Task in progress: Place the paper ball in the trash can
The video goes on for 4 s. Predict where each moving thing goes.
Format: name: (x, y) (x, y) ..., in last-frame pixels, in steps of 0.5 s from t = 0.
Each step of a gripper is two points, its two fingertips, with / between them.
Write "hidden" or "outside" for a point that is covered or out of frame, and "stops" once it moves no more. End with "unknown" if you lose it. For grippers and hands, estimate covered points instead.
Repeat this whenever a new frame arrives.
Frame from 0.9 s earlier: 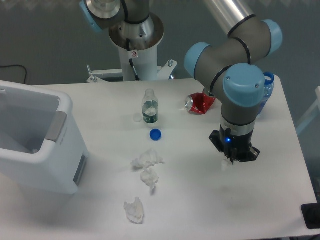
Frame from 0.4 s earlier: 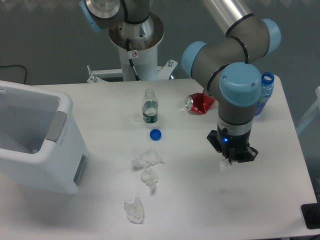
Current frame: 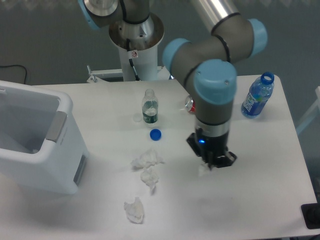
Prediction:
crumpled white paper ball: (205, 167) (156, 152) (88, 122) (30, 104) (13, 118) hidden hidden hidden hidden
gripper: (213, 169)/(212, 168) (168, 155)/(167, 154) (91, 127)/(87, 125) (33, 99)/(28, 96) (31, 123)/(4, 101) (30, 123)/(3, 100) (62, 127)/(35, 111) (143, 131)/(111, 118) unknown

